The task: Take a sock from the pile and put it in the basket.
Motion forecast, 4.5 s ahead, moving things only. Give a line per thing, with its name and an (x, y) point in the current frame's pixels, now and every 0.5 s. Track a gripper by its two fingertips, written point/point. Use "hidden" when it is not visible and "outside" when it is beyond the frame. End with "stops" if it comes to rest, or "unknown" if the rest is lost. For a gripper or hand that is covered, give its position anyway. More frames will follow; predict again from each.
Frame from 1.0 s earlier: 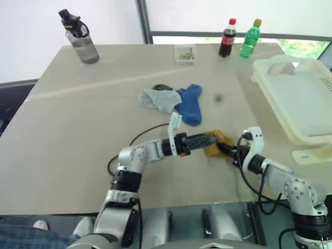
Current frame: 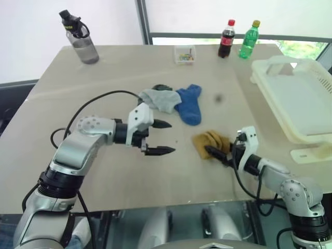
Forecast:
mustard yellow sock: (212, 144) (213, 144) (224, 137) (264, 111) (307, 91) (316, 98) (317, 101) (312, 106) stops
left gripper: (172, 126)/(176, 150) (172, 125)/(176, 149) (174, 118)/(178, 143) (183, 100)/(189, 127) (194, 88)/(202, 116) (194, 91)/(202, 118) (187, 94)/(195, 120) (177, 99)/(186, 123) (162, 109)/(173, 131) (148, 119)/(160, 139)
right gripper: (204, 147)/(214, 139) (211, 145)/(216, 142) (225, 137)/(227, 136) (265, 110)/(268, 110) (309, 88)/(311, 88) (319, 90)/(319, 92) (323, 89)/(324, 99) outside outside (270, 158)/(281, 148)

